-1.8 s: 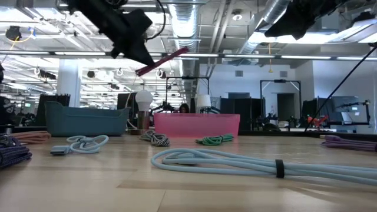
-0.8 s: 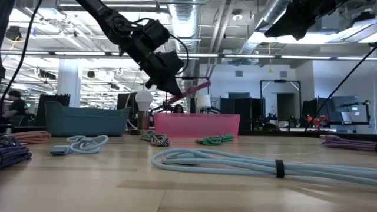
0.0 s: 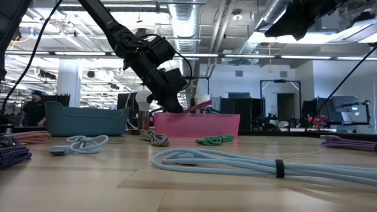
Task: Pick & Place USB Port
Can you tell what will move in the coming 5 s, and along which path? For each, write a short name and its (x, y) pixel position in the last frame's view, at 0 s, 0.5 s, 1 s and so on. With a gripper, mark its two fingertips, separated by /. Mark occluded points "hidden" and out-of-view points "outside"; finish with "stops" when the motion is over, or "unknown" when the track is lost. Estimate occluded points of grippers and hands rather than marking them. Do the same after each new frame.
robot's left gripper: (180, 112)/(180, 112) (181, 111)/(182, 111) (189, 92)/(190, 92) (182, 36)/(182, 35) (158, 13)/(158, 12) (133, 35)/(132, 35) (124, 41)/(124, 40) (120, 56)/(120, 55) stops
robot's right gripper: (266, 35)/(266, 35) (266, 35)/(266, 35) (266, 35)/(266, 35) (266, 35)/(266, 35) (268, 31)/(268, 31) (266, 24)/(266, 24) (259, 35)/(259, 35) (240, 58)/(240, 58) (232, 92)/(229, 90) (233, 121)/(227, 117) (226, 133)/(221, 128)

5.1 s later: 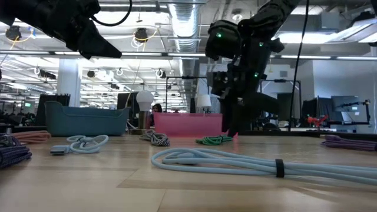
green cable bundle: (214, 140) (209, 134) (204, 125) (182, 77) (166, 51) (160, 36) (156, 37) (144, 36) (142, 34) (139, 41) (128, 54)
robot's left gripper: (121, 55)/(121, 55) (121, 55)/(121, 55) (123, 51)/(123, 51) (131, 47)/(131, 47) (132, 44)/(132, 43) (134, 37)/(133, 31) (136, 26)/(134, 19) (140, 27)/(138, 20) (140, 26)/(139, 22) (139, 30)/(139, 30) (125, 50)/(125, 49)
robot's right gripper: (229, 136)/(223, 131) (228, 150)/(223, 146) (220, 126)/(220, 126) (196, 86)/(196, 86) (178, 63)/(178, 63) (172, 51)/(172, 51) (167, 42)/(167, 42) (146, 51)/(146, 51) (147, 50)/(147, 50) (154, 48)/(154, 49) (176, 39)/(176, 39)

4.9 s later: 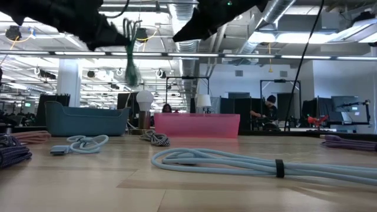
green cable bundle: (131, 53) (115, 57) (103, 76) (91, 95) hidden hidden hidden hidden hidden hidden hidden
teal plastic bin: (87, 121) (87, 121) (87, 121) (87, 121) (79, 120) (72, 120) stops
robot's left gripper: (129, 45)/(129, 44) (115, 49)/(115, 48) (102, 66)/(102, 65) (94, 88)/(94, 88) (86, 112)/(87, 112) (91, 111)/(94, 111) (98, 100)/(100, 99) (122, 57)/(122, 55) (123, 22)/(123, 21) (124, 14)/(124, 14) (124, 14)/(124, 14)
robot's right gripper: (174, 39)/(174, 39) (180, 42)/(180, 42) (217, 29)/(217, 29) (250, 1)/(250, 1) outside outside outside outside outside (277, 41)/(277, 41) (295, 43)/(295, 43)

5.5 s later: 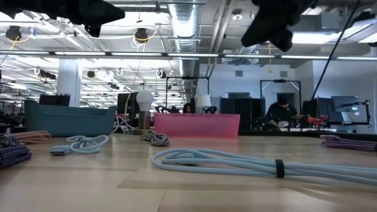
black-and-white braided cable: (156, 138) (156, 138) (156, 138) (156, 138) (157, 138) (154, 135) (174, 101) (197, 71) (201, 81) (197, 92) (199, 99)
robot's right gripper: (245, 43)/(245, 45) (202, 72)/(207, 79) (173, 97)/(181, 101) (159, 128)/(171, 129) (162, 136)/(169, 136) (170, 134)/(171, 134) (189, 95)/(189, 95) (211, 60)/(211, 60) (215, 70)/(215, 70) (208, 85)/(208, 85) (208, 92)/(208, 92)

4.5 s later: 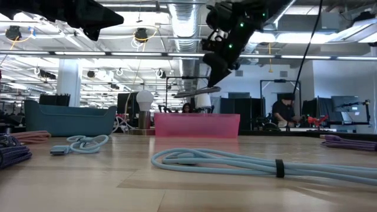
robot's right gripper: (208, 85)/(208, 85) (208, 92)/(208, 92) (208, 114)/(208, 114) (204, 111)/(204, 111) (201, 96)/(202, 96) (223, 45)/(223, 45) (250, 32)/(250, 32) (281, 49)/(281, 49) (322, 59)/(322, 59) (341, 47)/(341, 47) (354, 73)/(357, 74)

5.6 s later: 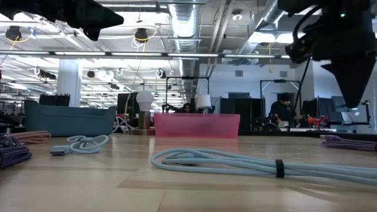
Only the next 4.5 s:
light purple cable bundle: (355, 144) (355, 144) (349, 144) (316, 117) (283, 91) (250, 64) (213, 58) (176, 58) (152, 53) (140, 41)
robot's left gripper: (123, 20)/(122, 20) (123, 20)/(122, 20) (123, 20)/(122, 20) (123, 20)/(122, 20) (126, 25)/(126, 25) (130, 35)/(131, 34) (130, 37)/(131, 33) (130, 37)/(131, 32) (131, 36)/(131, 29) (131, 35)/(131, 28)
robot's right gripper: (355, 109)/(356, 106) (373, 144)/(374, 140) outside (359, 130)/(359, 129) (298, 77)/(298, 77) (248, 65)/(248, 65) (212, 63)/(212, 63) (165, 50)/(165, 50) (140, 51)/(140, 51) (133, 39)/(133, 39)

